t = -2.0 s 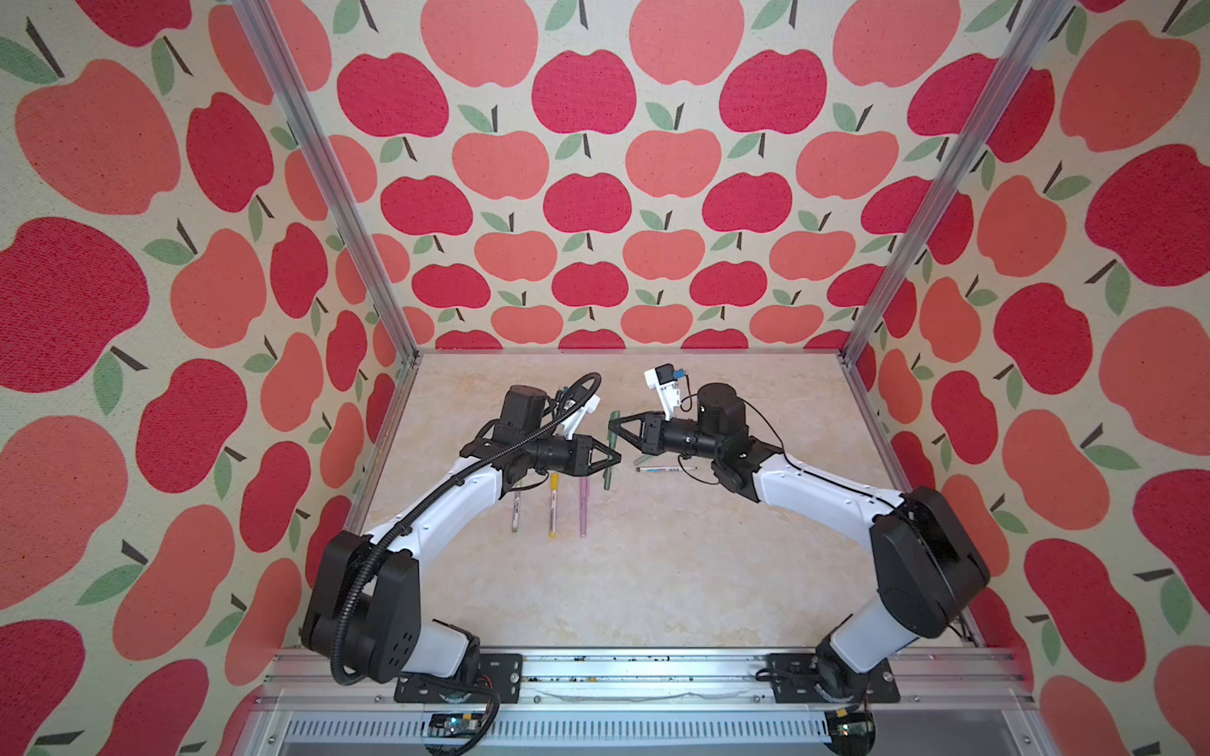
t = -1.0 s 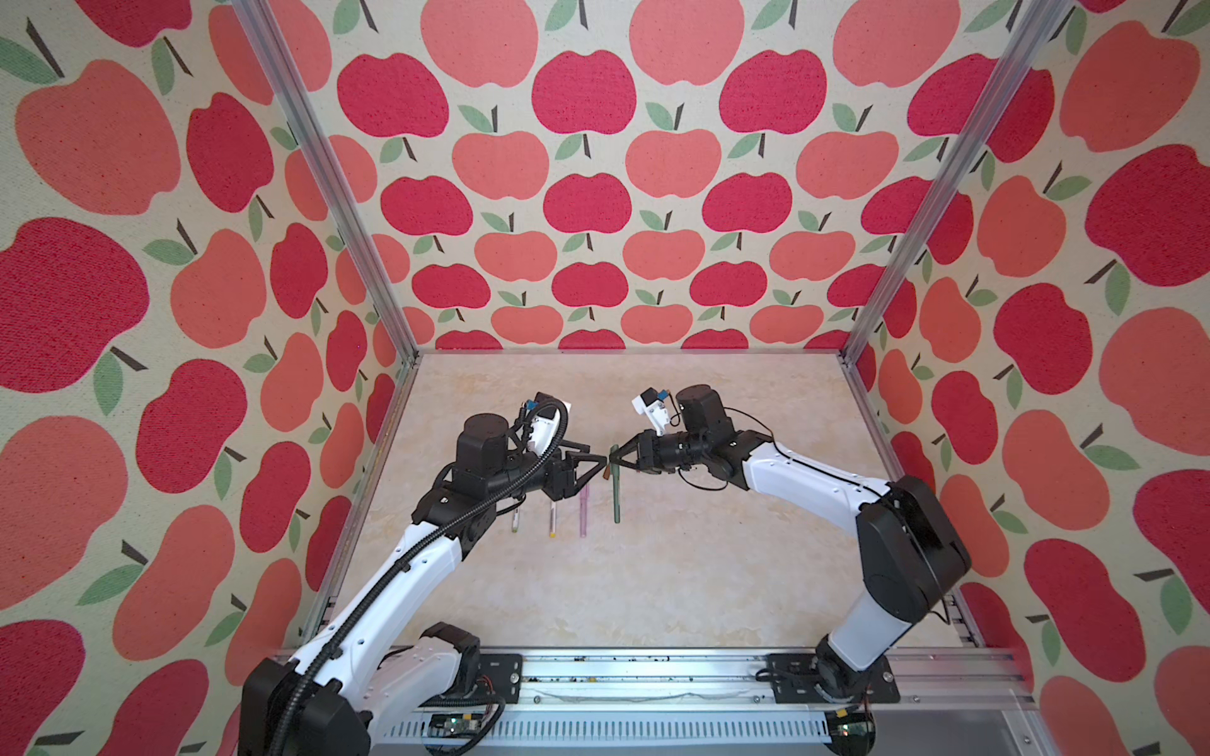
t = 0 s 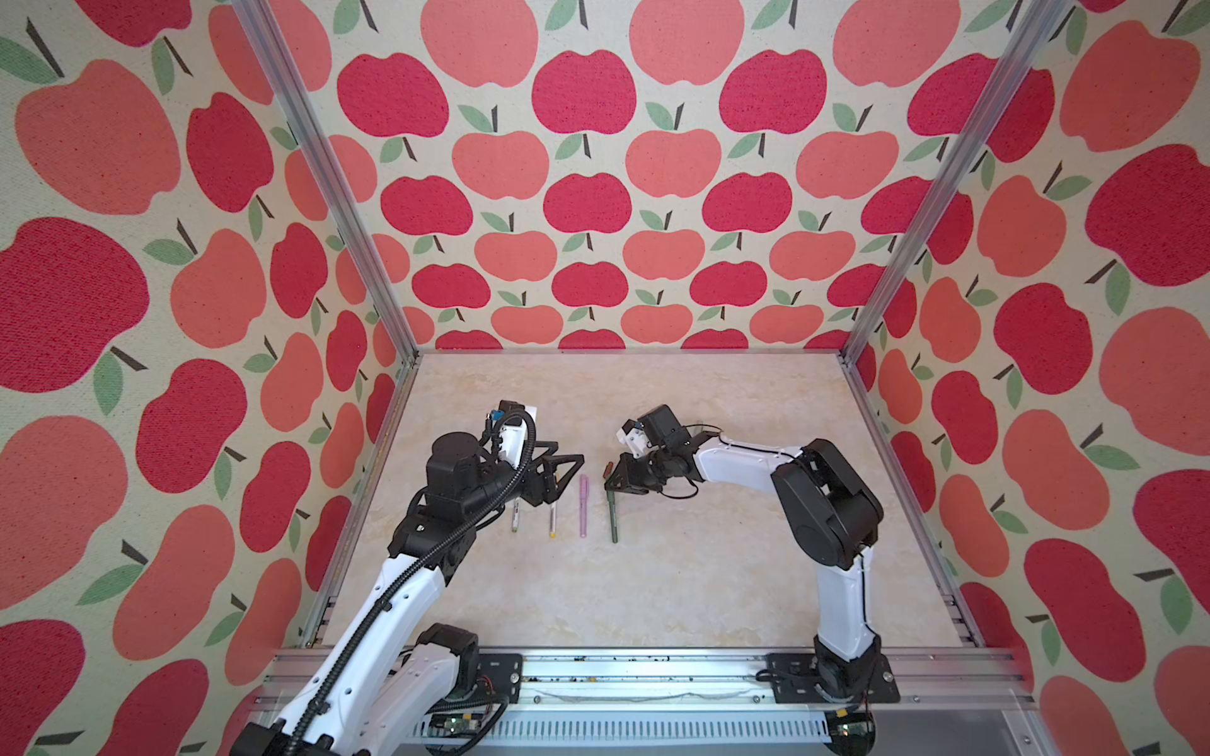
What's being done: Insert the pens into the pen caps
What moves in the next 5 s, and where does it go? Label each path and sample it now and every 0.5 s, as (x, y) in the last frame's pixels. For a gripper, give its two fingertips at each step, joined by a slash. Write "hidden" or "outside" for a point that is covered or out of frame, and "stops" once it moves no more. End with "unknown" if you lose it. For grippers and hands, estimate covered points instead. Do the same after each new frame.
left gripper: (560, 444)/(584, 457) (560, 444)/(584, 457) (560, 443)/(585, 457) (560, 442)/(586, 455) (554, 440)/(583, 454) (530, 434)/(572, 447) (526, 438)/(567, 451) (527, 447)/(564, 455) (532, 452)/(566, 460) stops
right gripper: (605, 484)/(607, 490) (608, 482)/(610, 488) (609, 480)/(614, 487) (609, 478)/(618, 486) (613, 471)/(622, 480) (628, 452)/(636, 462) (650, 461)/(656, 471) (650, 460)/(664, 473) (650, 460)/(669, 477) (653, 466)/(667, 478) (664, 476)/(669, 481)

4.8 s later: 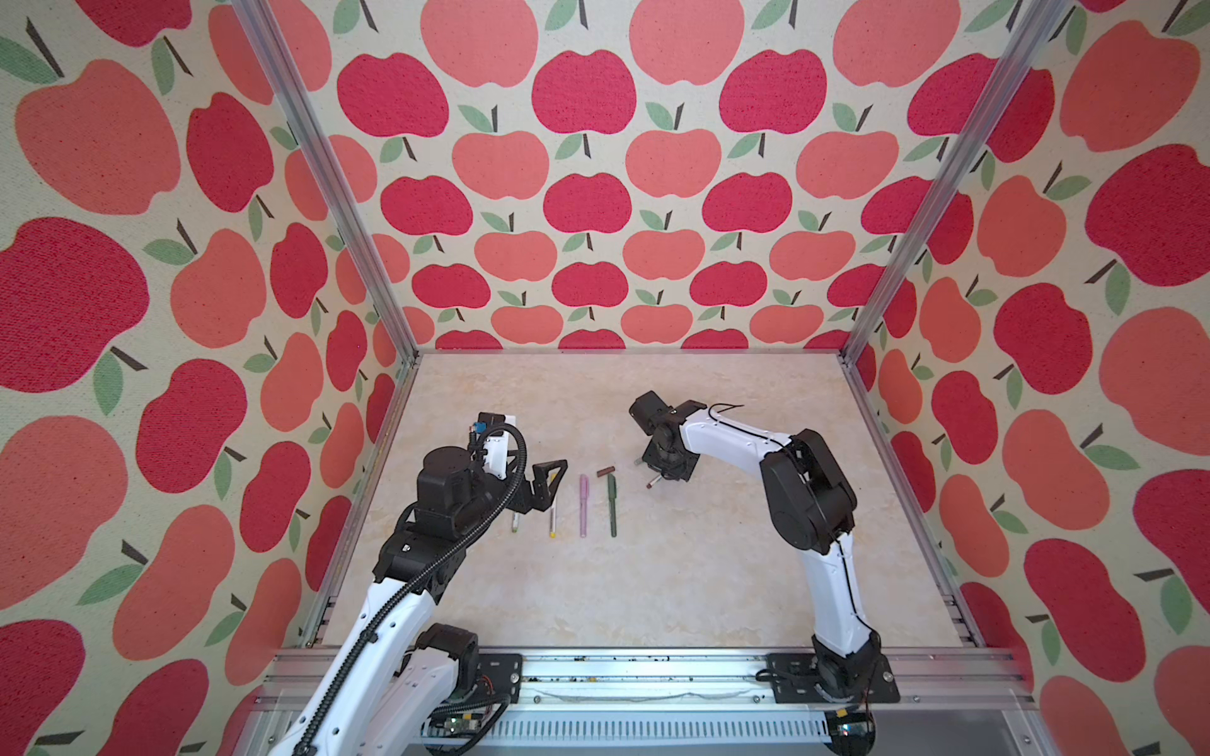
white pen with brown end: (667, 469) (675, 475) (662, 469) (638, 455) (630, 438) (625, 430) (624, 426) (622, 425) (613, 427) (580, 446) (560, 461)
left gripper: (537, 455)/(567, 463) (544, 458)/(571, 462) (569, 463)/(586, 468) (601, 464)/(608, 470) (620, 457)/(620, 463) (628, 452)/(630, 458) (633, 448)/(633, 454) (633, 446)/(633, 452) (621, 451)/(621, 455) (587, 467)/(588, 472) (566, 479)/(568, 485)
right gripper: (660, 472)/(665, 478) (669, 481)/(675, 485) (657, 469)/(661, 474) (634, 451)/(635, 457) (626, 435)/(626, 440) (622, 427)/(622, 432) (620, 423)/(620, 429) (620, 423)/(620, 429) (614, 423)/(616, 431) (614, 433)/(622, 442) (599, 455)/(614, 465)

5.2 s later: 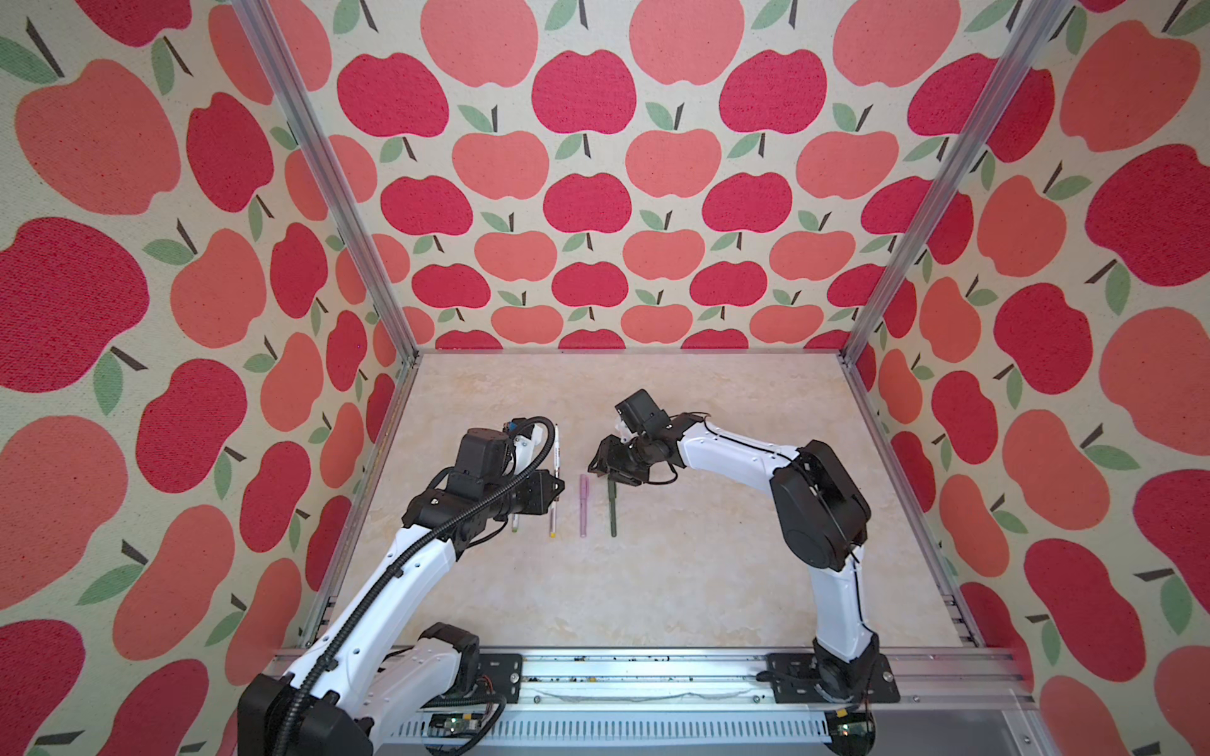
white pen with brown end: (556, 465) (556, 467) (555, 466) (554, 465) (554, 465) (555, 464) (558, 463) (560, 462) (570, 460) (589, 462) (605, 460)
brown pen cap: (605, 471) hidden hidden (605, 459) hidden hidden hidden hidden hidden (647, 420) (640, 414)
left gripper: (563, 482)/(565, 488) (563, 484)/(563, 490) (562, 483)/(562, 489) (562, 482)/(562, 488) (562, 482)/(562, 488) (563, 482)/(563, 488) (565, 482)/(565, 488) (568, 482)/(568, 488) (577, 482)/(578, 488) (594, 482)/(596, 488) (608, 480)/(610, 486)
right gripper: (588, 467)/(607, 476) (580, 471)/(601, 478) (586, 454)/(606, 462) (592, 437)/(611, 446) (593, 455)/(609, 458) (596, 467)/(609, 465) (600, 465)/(609, 464) (600, 460)/(608, 462) (607, 456)/(614, 456) (631, 432)/(635, 435) (637, 412)/(639, 418)

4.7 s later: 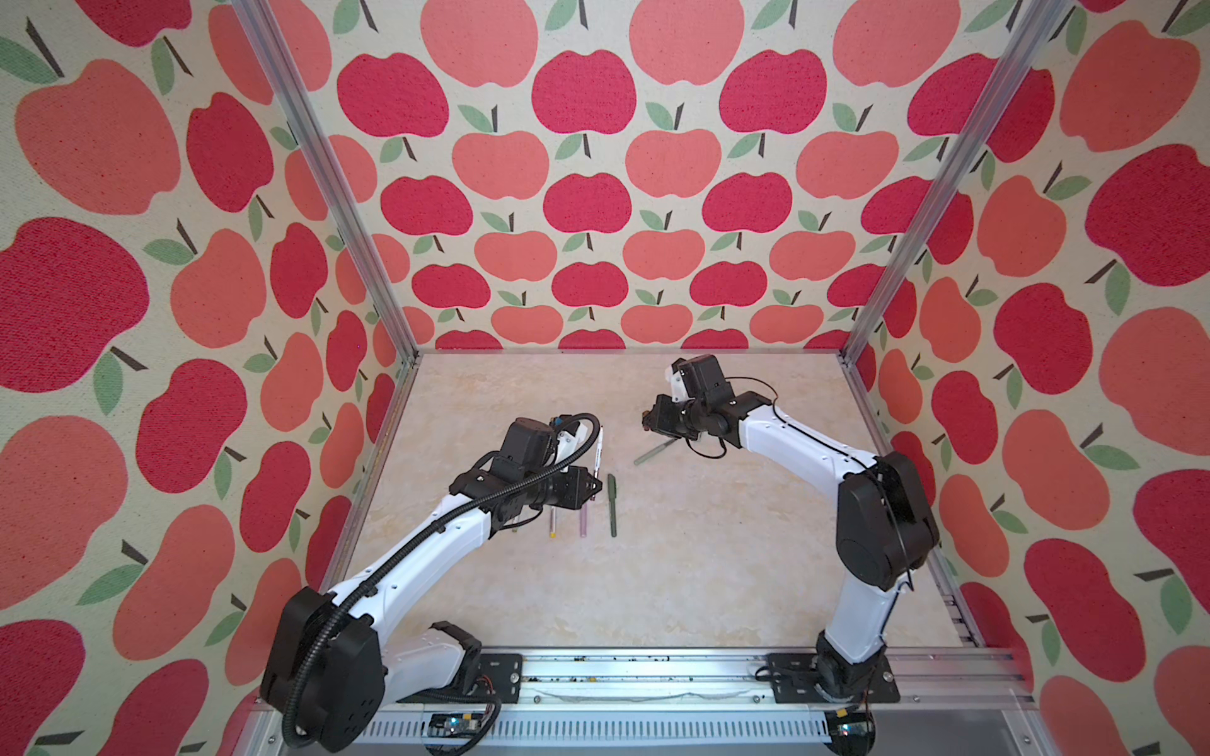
white pen with brown end: (597, 463) (610, 458) (620, 454) (620, 454) (620, 454) (620, 454) (619, 452) (618, 450) (616, 448) stops
brown pen cap: (647, 420) (636, 410) (627, 403) (624, 405) stops
left gripper: (601, 482)/(603, 488) (613, 479)/(615, 484) (622, 476)/(624, 482) (624, 474)/(624, 480) (624, 474)/(625, 480) (624, 474)/(626, 480) (624, 472)/(625, 478) (624, 471)/(624, 476) (622, 467)/(622, 472) stops
right gripper: (643, 418)/(645, 423) (633, 408)/(635, 414) (625, 401)/(627, 407) (622, 403)/(624, 408) (621, 404)/(623, 410) (620, 404)/(622, 410) (619, 406)/(621, 412) (618, 408)/(620, 414) (616, 410)/(616, 416) (613, 410)/(613, 416) (609, 425)/(611, 431)

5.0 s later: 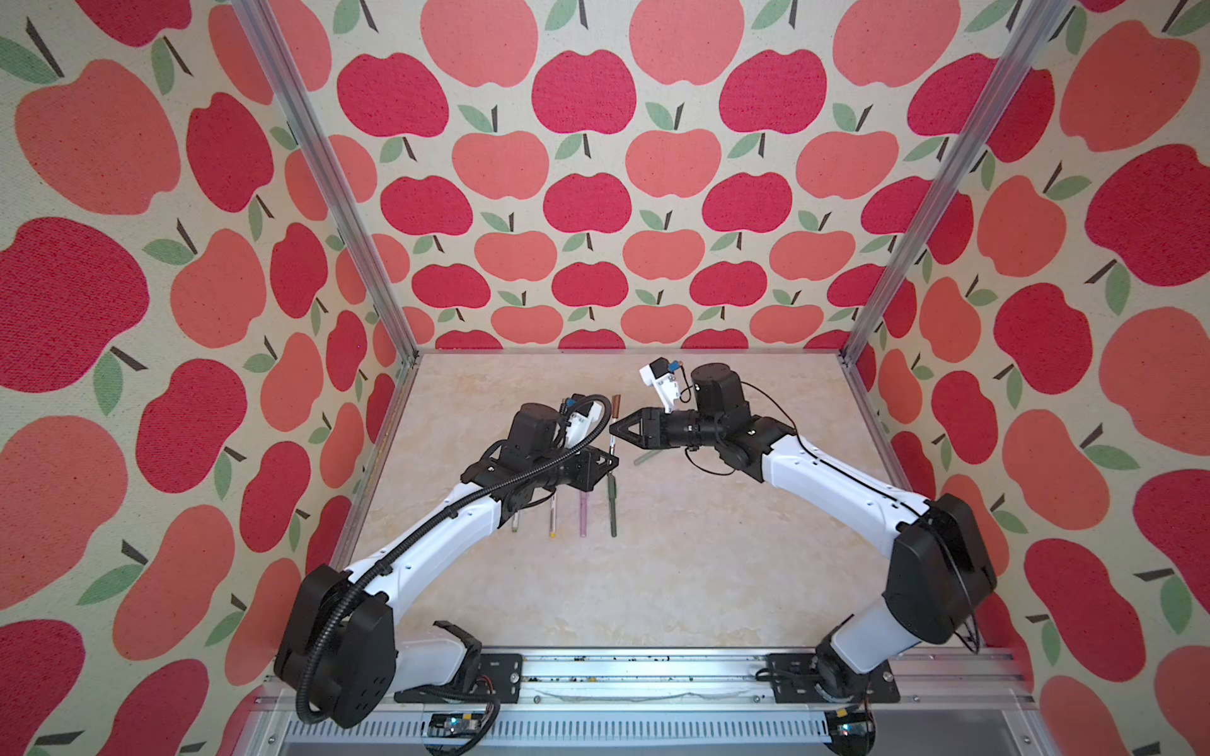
white pen with brown end: (613, 440) (615, 454) (618, 467) (618, 465) (618, 461) (617, 456) (616, 451) (614, 446) (611, 442) (610, 439) (604, 425)
brown pen cap: (616, 406) (620, 420) (624, 433) (624, 431) (624, 427) (623, 422) (621, 418) (618, 414) (615, 410) (613, 407) (607, 392)
left gripper: (618, 459)/(618, 465) (619, 472)/(620, 478) (620, 484)/(622, 490) (621, 482)/(622, 488) (622, 478)/(623, 484) (622, 473)/(624, 479) (622, 468)/(624, 474) (619, 463)/(620, 469) (615, 458)/(617, 463) (613, 454)/(615, 460) (610, 439)/(612, 445)
right gripper: (609, 425)/(611, 431) (615, 417)/(617, 423) (620, 411)/(622, 416) (618, 414)/(618, 420) (617, 410)/(618, 416) (615, 405)/(617, 411) stops

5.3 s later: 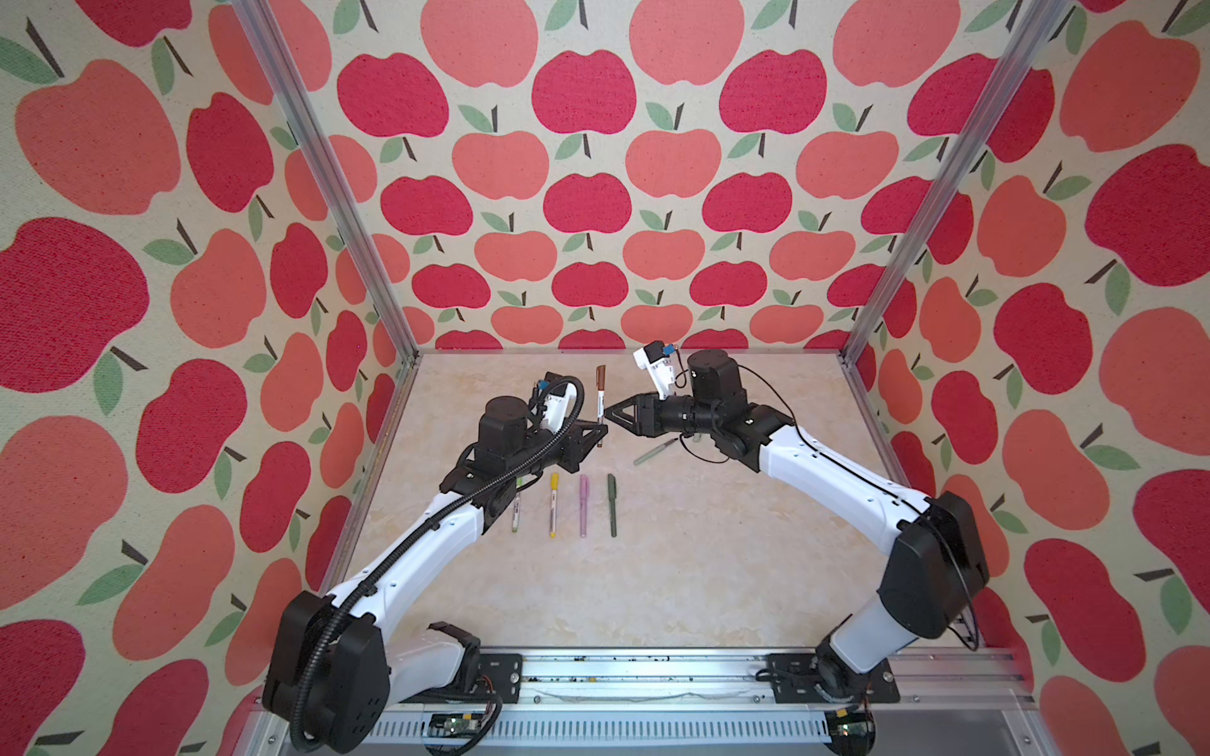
white pen with brown end: (599, 412) (605, 414) (610, 416) (614, 414) (627, 436) (643, 496) stops
brown pen cap: (601, 378) (605, 380) (610, 381) (617, 379) (628, 403) (639, 466) (639, 481) stops
left gripper: (607, 425)/(609, 431) (613, 427)/(614, 433) (616, 429)/(618, 435) (613, 428)/(621, 435) (598, 426)/(621, 439) (577, 429)/(608, 445) stops
right gripper: (603, 410)/(609, 416) (609, 410)/(613, 416) (607, 412)/(610, 417) (609, 412)/(611, 418) (621, 434)/(623, 439) (638, 493)/(639, 498) stops

